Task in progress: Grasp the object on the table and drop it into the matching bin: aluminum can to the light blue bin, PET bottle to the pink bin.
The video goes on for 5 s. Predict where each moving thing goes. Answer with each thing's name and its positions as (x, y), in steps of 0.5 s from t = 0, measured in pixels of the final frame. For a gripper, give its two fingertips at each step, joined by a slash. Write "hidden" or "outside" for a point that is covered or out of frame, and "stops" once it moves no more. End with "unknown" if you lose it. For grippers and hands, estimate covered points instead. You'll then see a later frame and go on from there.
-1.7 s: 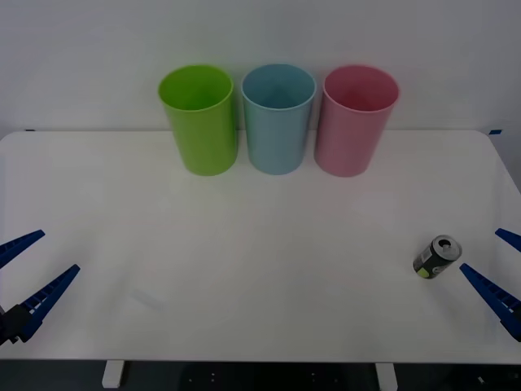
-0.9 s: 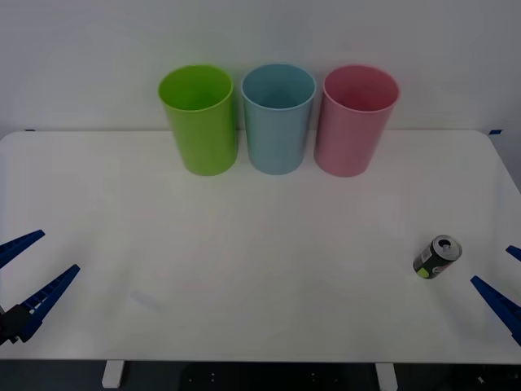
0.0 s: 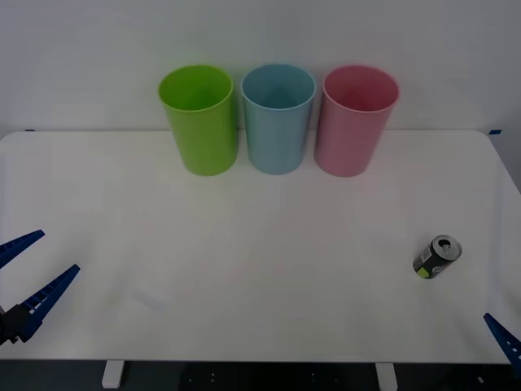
black and green aluminum can: (437, 257) (437, 257) (437, 257) (437, 257) (437, 257) (437, 257) (437, 257) (437, 257) (434, 257) (434, 252) (435, 244)
robot's right gripper: (491, 314)/outside (480, 337)/outside (457, 331)/(501, 312) (440, 315)/(484, 299) (430, 292)/(473, 279) (418, 271)/(462, 261) (407, 258)/(450, 248) (403, 253)/(445, 244) (413, 251)/(433, 247) (422, 247)/(425, 246) (427, 238)/(429, 237)

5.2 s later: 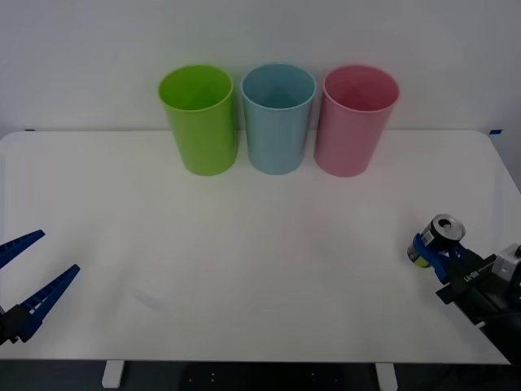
black and green aluminum can: (436, 240) (417, 203) (400, 148) (386, 104) (366, 82) (337, 56) (306, 37) (282, 40) hidden hidden hidden
robot's right gripper: (422, 231)/(424, 230) (400, 196)/(402, 194) (382, 139)/(384, 138) (369, 97)/(372, 96) (349, 74)/(351, 73) (321, 49)/(324, 48) (293, 31)/(295, 30) (271, 30)/(274, 29) (264, 35)/(267, 34) (250, 40)/(283, 29) (245, 42)/(290, 27)

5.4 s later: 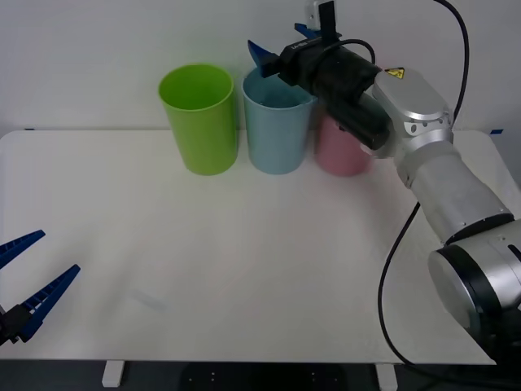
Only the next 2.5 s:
robot's right gripper: (252, 41)/(294, 26) (298, 61)/(339, 40) (346, 117)/(385, 87) (379, 172)/(416, 134) (400, 211)/(435, 172) (414, 247)/(448, 206)

